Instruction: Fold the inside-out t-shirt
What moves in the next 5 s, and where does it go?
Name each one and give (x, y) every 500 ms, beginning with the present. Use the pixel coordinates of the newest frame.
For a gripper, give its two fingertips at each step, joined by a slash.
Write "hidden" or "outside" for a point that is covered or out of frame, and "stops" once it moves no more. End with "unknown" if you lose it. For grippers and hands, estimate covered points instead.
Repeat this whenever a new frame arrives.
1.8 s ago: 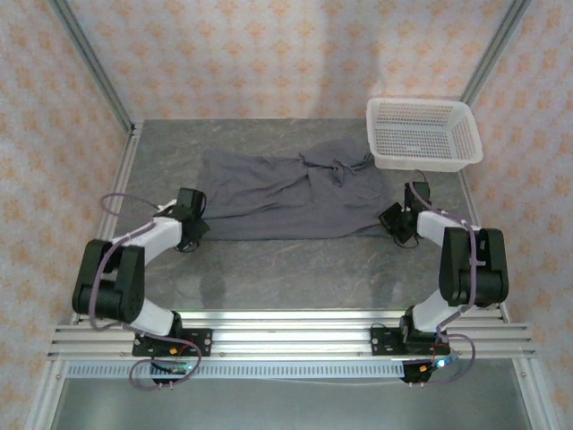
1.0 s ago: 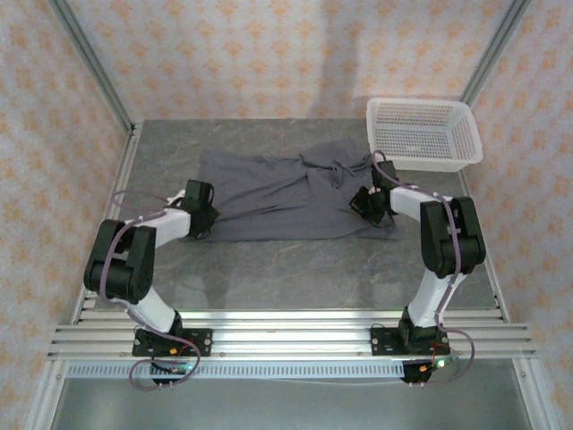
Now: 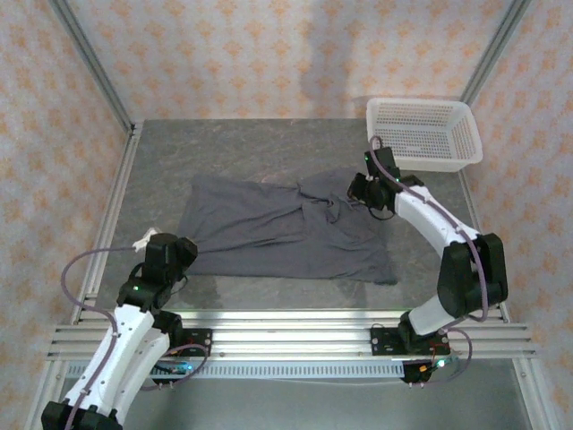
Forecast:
dark gray t-shirt: (288, 231) (288, 231) (288, 231) (292, 226) (293, 219) (293, 218) (291, 224) (288, 238) stops
robot's left gripper: (182, 250)/(188, 244) (194, 209)/(208, 202) (204, 200)/(217, 193) (205, 195)/(218, 189) (208, 193)/(221, 186) (219, 189)/(219, 189) (211, 213)/(211, 213) (205, 229)/(205, 229) (209, 189)/(215, 186) (202, 193)/(219, 185) (201, 193)/(218, 185)
robot's right gripper: (353, 191)/(359, 194) (347, 175)/(362, 179) (346, 169)/(357, 172) (351, 134)/(351, 134) (353, 127)/(362, 131) (356, 198)/(356, 198) (357, 213)/(357, 213) (356, 224)/(359, 225) (353, 173)/(365, 175) (350, 173)/(363, 175) (354, 178)/(363, 179)

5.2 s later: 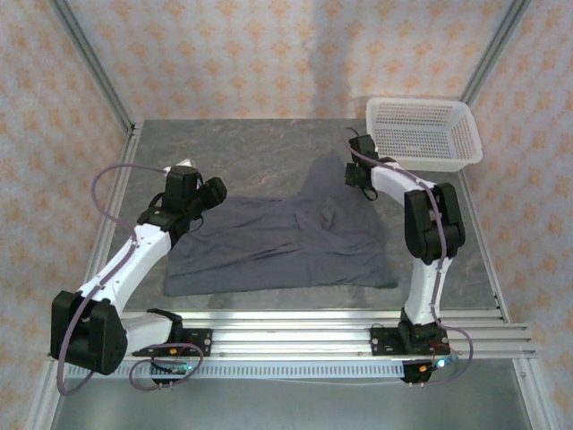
dark gray t-shirt: (288, 238) (288, 238) (288, 237) (288, 237) (288, 237) (287, 237) (286, 236) (283, 237) (290, 248) (288, 253) (287, 254)
robot's left gripper: (201, 194)/(219, 185) (202, 194)/(220, 185) (202, 195)/(219, 187) (180, 195)/(194, 184) (177, 203)/(187, 192) (181, 200)/(187, 194) (175, 198)/(175, 198) (166, 196)/(166, 196) (168, 227)/(168, 227) (168, 241)/(169, 239) (175, 208)/(185, 200)
robot's right gripper: (353, 177)/(365, 179) (348, 179)/(360, 182) (344, 177)/(358, 180) (350, 177)/(350, 177) (355, 177)/(355, 177) (355, 177)/(355, 177) (367, 183)/(367, 183) (368, 172)/(368, 172) (372, 197)/(372, 197) (370, 234)/(371, 235) (368, 188)/(380, 194)

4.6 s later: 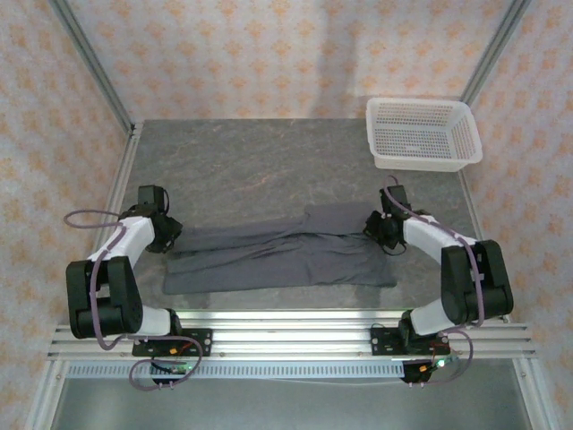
dark gray t-shirt: (287, 254) (287, 254) (287, 254) (287, 255) (283, 256) (283, 256) (283, 256) (282, 256) (282, 250) (283, 233) (280, 219)
robot's left gripper: (166, 243)/(172, 236) (191, 198)/(201, 192) (210, 201)/(222, 197) (207, 205)/(229, 197) (214, 202)/(236, 194) (221, 202)/(242, 194) (220, 202)/(241, 195) (220, 203)/(241, 195) (231, 217)/(231, 217) (238, 218)/(238, 218) (259, 159)/(259, 159)
robot's right gripper: (369, 231)/(373, 234) (365, 188)/(377, 194) (362, 199)/(364, 200) (366, 198)/(366, 198) (375, 247)/(385, 256) (334, 206)/(345, 210) (321, 215)/(330, 219) (306, 249)/(312, 251) (343, 224)/(343, 224) (346, 235)/(346, 235) (305, 233)/(305, 233)

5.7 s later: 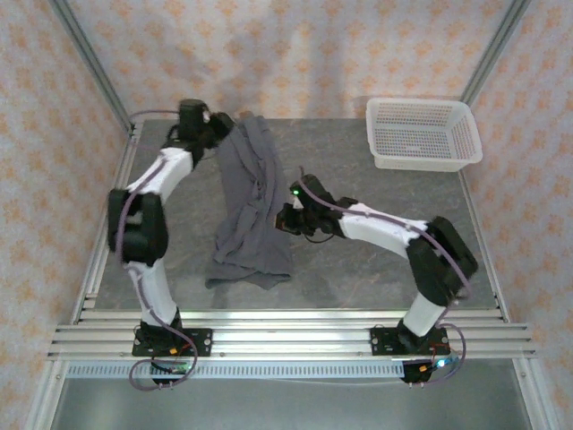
dark gray t-shirt: (252, 208) (252, 208) (252, 207) (255, 206) (257, 206) (258, 205) (263, 213) (260, 197) (255, 175) stops
robot's left gripper: (227, 126)/(231, 122) (214, 212)/(220, 207) (209, 229)/(220, 221) (207, 244)/(220, 233) (227, 260)/(240, 250) (241, 256)/(247, 252) (248, 257)/(248, 257) (243, 229)/(243, 229) (220, 170)/(220, 170) (221, 170)/(230, 159) (218, 193)/(229, 183)
robot's right gripper: (277, 225)/(278, 225) (288, 243)/(297, 246) (278, 248)/(286, 250) (285, 240)/(285, 240) (287, 239)/(287, 239) (288, 240)/(288, 240) (308, 243)/(308, 243) (300, 214)/(300, 214) (280, 149)/(280, 149) (277, 134)/(288, 137) (294, 184)/(304, 187)

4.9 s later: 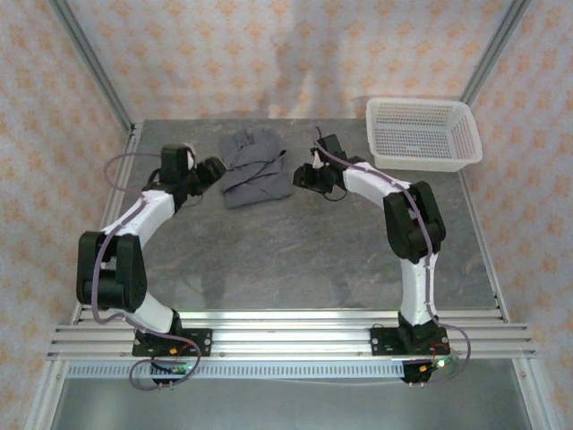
dark gray t-shirt: (255, 169) (258, 180) (262, 194) (269, 212) (269, 212) (269, 209) (269, 207) (269, 206) (269, 206) (268, 182) (268, 152)
robot's left gripper: (211, 177)/(222, 167) (230, 200)/(236, 196) (238, 235)/(240, 233) (230, 229)/(241, 222) (233, 230)/(240, 226) (234, 190)/(235, 189) (231, 170)/(239, 160) (213, 167)/(224, 158) (225, 192)/(235, 184) (249, 176)/(256, 170) (253, 157)/(253, 157)
robot's right gripper: (296, 181)/(307, 184) (286, 185)/(291, 187) (305, 223)/(305, 223) (298, 207)/(306, 210) (294, 203)/(295, 203) (292, 171)/(292, 171) (289, 147)/(296, 151) (300, 168)/(310, 172) (284, 169)/(295, 172) (279, 173)/(287, 176) (282, 149)/(282, 150)

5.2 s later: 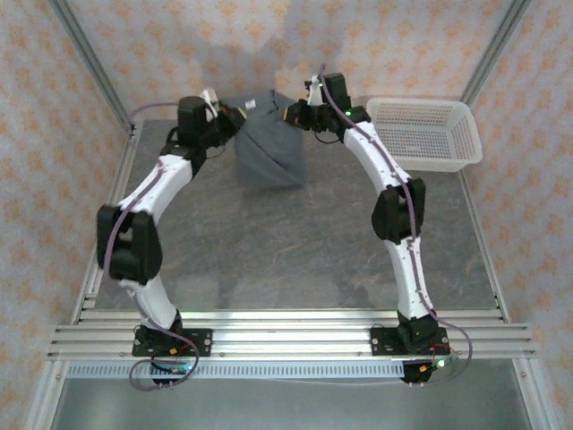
dark gray t-shirt: (268, 140) (276, 206) (281, 203) (296, 202) (298, 204) (300, 205) (305, 202) (312, 198) (302, 203) (292, 208) (286, 211)
robot's left gripper: (243, 116)/(243, 116) (240, 215)/(240, 215) (248, 192)/(249, 192) (276, 186)/(276, 186) (278, 185)/(288, 185) (284, 171)/(292, 170) (285, 167)/(285, 167) (290, 162)/(296, 160) (281, 154)/(289, 152) (291, 203)/(298, 202) (267, 195)/(277, 193)
robot's right gripper: (284, 118)/(285, 118) (288, 195)/(289, 195) (295, 193)/(296, 193) (322, 204)/(323, 204) (333, 195)/(348, 201) (328, 196)/(333, 199) (339, 183)/(341, 184) (357, 191)/(371, 197) (345, 192)/(359, 201) (317, 184)/(323, 185) (316, 180)/(324, 181)

